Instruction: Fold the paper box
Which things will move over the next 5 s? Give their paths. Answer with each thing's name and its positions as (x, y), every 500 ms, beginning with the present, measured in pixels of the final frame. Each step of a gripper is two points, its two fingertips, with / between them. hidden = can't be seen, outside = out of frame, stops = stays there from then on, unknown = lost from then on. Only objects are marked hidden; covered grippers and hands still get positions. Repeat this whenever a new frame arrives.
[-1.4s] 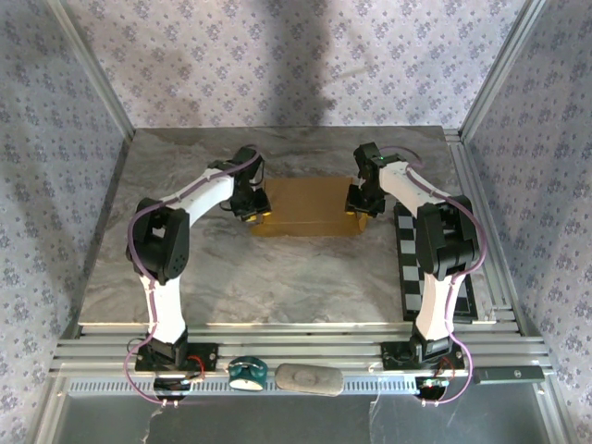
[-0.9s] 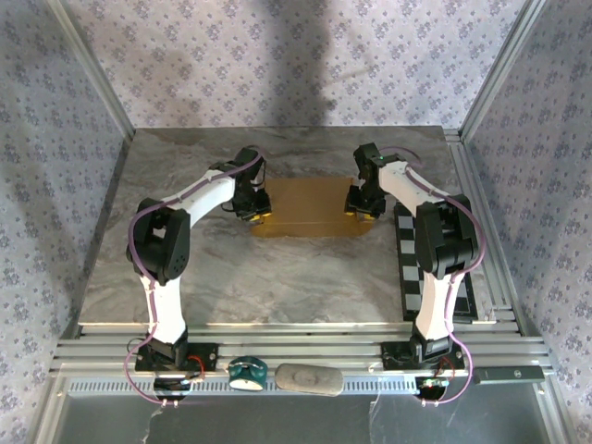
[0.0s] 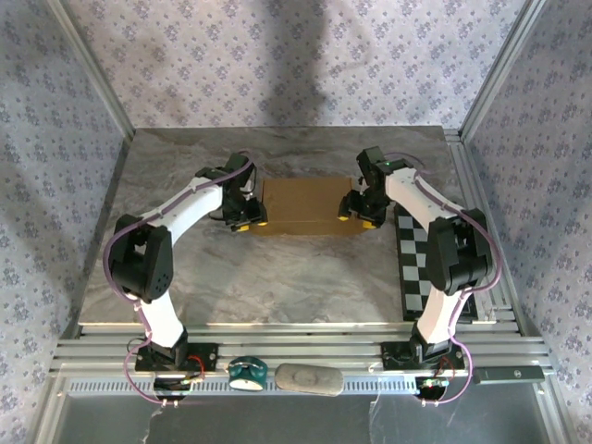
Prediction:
robot's left gripper: (248, 227)/(263, 223) (252, 233)/(266, 229) (258, 229)/(270, 225) (259, 228)/(268, 225) (260, 226)/(261, 225) (260, 222)/(260, 222) (258, 219)/(261, 216) (256, 222)/(261, 218) (257, 226)/(262, 222) (259, 224)/(266, 219) (262, 225)/(269, 219)
robot's right gripper: (344, 218)/(363, 225) (342, 226)/(360, 232) (342, 222)/(357, 231) (346, 224)/(355, 230) (351, 225)/(353, 227) (352, 223)/(352, 223) (353, 217)/(353, 217) (354, 223)/(354, 223) (356, 221)/(357, 221) stops

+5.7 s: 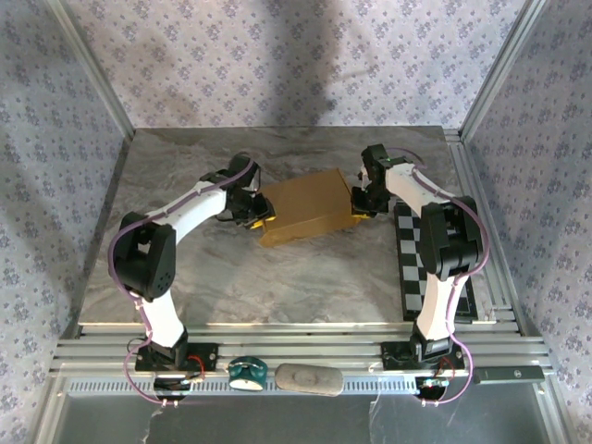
brown cardboard box: (307, 206) (307, 206) (307, 206) (307, 206) (311, 205) (316, 205) (323, 200) (327, 199) (327, 197) (325, 195) (323, 191)
robot's left gripper: (261, 223)/(270, 218) (254, 220)/(261, 217) (257, 213)/(262, 210) (257, 213)/(260, 212) (257, 215)/(261, 213) (261, 215)/(261, 215) (274, 220)/(274, 220) (277, 222)/(277, 222) (278, 219)/(278, 219) stops
robot's right gripper: (356, 215)/(359, 215) (356, 215)/(359, 215) (356, 215)/(359, 215) (356, 215)/(359, 215) (356, 215)/(359, 216) (350, 190)/(371, 197) (378, 161)/(395, 191) (361, 168)/(376, 200) (347, 179)/(366, 206) (344, 173)/(357, 192) (347, 173)/(355, 185)

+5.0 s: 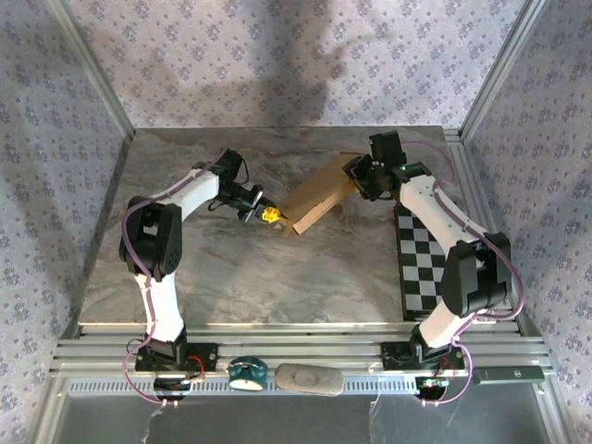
brown cardboard box: (323, 191) (323, 191) (323, 191) (323, 191) (323, 191) (322, 191) (321, 190) (323, 189) (320, 196) (316, 206) (306, 208)
robot's left gripper: (279, 217)/(279, 217) (261, 220)/(269, 209) (303, 192)/(317, 200) (305, 190)/(317, 202) (313, 190)/(322, 199) (318, 195)/(319, 195) (318, 194)/(319, 194) (316, 195)/(316, 196) (321, 192)/(322, 192) (307, 201)/(308, 201) (285, 203)/(286, 203)
robot's right gripper: (347, 173)/(355, 185) (350, 173)/(357, 183) (351, 169)/(358, 180) (352, 172)/(360, 183) (353, 173)/(360, 183) (351, 170)/(361, 183) (341, 152)/(361, 179) (354, 135)/(373, 164) (387, 153)/(403, 183) (394, 152)/(412, 173) (362, 132)/(375, 134)

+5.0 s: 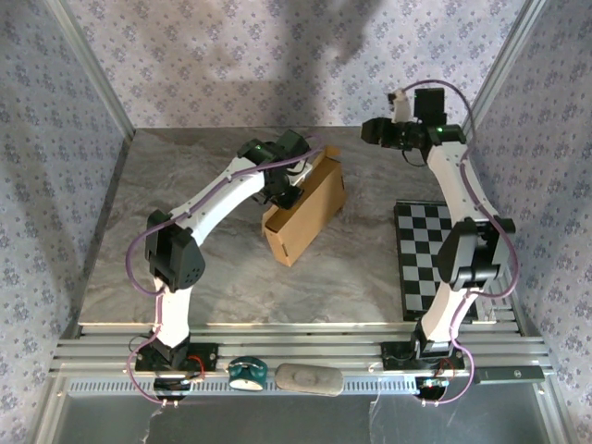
brown cardboard box: (306, 208) (306, 210) (308, 214) (313, 218) (317, 221) (318, 223) (318, 223) (318, 224) (318, 224) (318, 224) (310, 221)
robot's left gripper: (284, 203)/(285, 203) (282, 200)/(282, 201) (286, 202)/(287, 202) (291, 203)/(291, 204) (294, 205)/(295, 206) (295, 207)/(295, 207) (296, 207)/(296, 208) (296, 207)/(296, 208) (296, 207)/(296, 208) (296, 207)/(296, 208) (288, 205)/(288, 206)
robot's right gripper: (361, 132)/(374, 134) (345, 134)/(352, 131) (357, 160)/(362, 158) (359, 170)/(364, 167) (369, 181)/(376, 179) (364, 184)/(368, 183) (365, 183)/(371, 182) (364, 188)/(370, 185) (367, 186)/(367, 186) (371, 180)/(382, 175) (364, 183)/(372, 175)

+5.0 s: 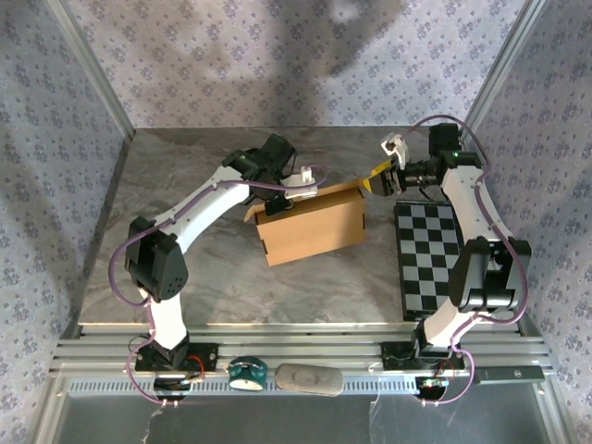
brown cardboard box: (310, 221) (308, 222) (308, 222) (308, 222) (307, 221) (307, 220) (306, 219) (301, 216) (298, 213) (297, 213) (290, 195)
robot's left gripper: (288, 205)/(288, 206) (286, 205)/(286, 206) (286, 206)/(286, 206) (286, 205)/(286, 206) (285, 205)/(285, 206) (285, 204)/(285, 204) (284, 202)/(284, 203) (282, 179)/(289, 190) (281, 179)/(289, 186) (304, 237)/(309, 241) (302, 219)/(308, 222)
robot's right gripper: (364, 183)/(372, 175) (356, 193)/(361, 187) (356, 188)/(359, 185) (355, 185)/(355, 185) (356, 188)/(357, 187) (357, 187)/(359, 185) (355, 182)/(355, 182) (354, 181)/(354, 181) (351, 182)/(351, 182) stops

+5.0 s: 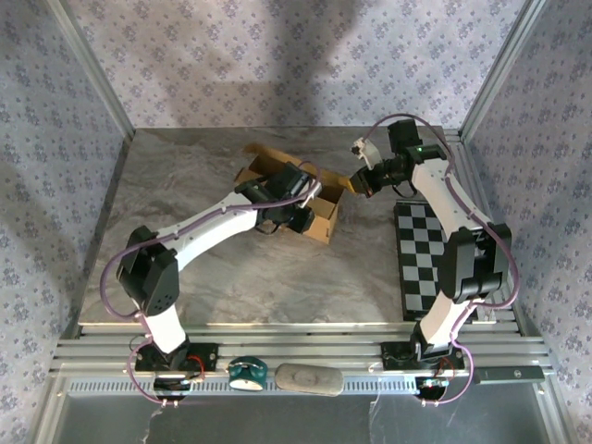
brown cardboard box: (290, 195) (292, 183) (296, 172) (297, 166) (294, 164) (288, 165) (292, 160) (305, 162) (315, 177) (316, 188) (308, 185)
robot's left gripper: (302, 218)/(308, 222) (305, 203)/(312, 207) (315, 189)/(322, 193) (319, 182)/(327, 187) (253, 133)/(263, 127) (243, 158)/(250, 151) (264, 143)/(270, 137) (292, 152)/(298, 146) (315, 173)/(323, 170) (314, 186)/(322, 183) (269, 139)/(279, 133)
robot's right gripper: (349, 185)/(349, 185) (342, 184)/(342, 184) (337, 176)/(337, 176) (337, 170)/(337, 170) (335, 173)/(335, 173) (333, 173)/(333, 173) (326, 167)/(326, 167) (330, 192)/(330, 192) (346, 213)/(346, 213) (350, 222)/(350, 222) (351, 212)/(351, 212)

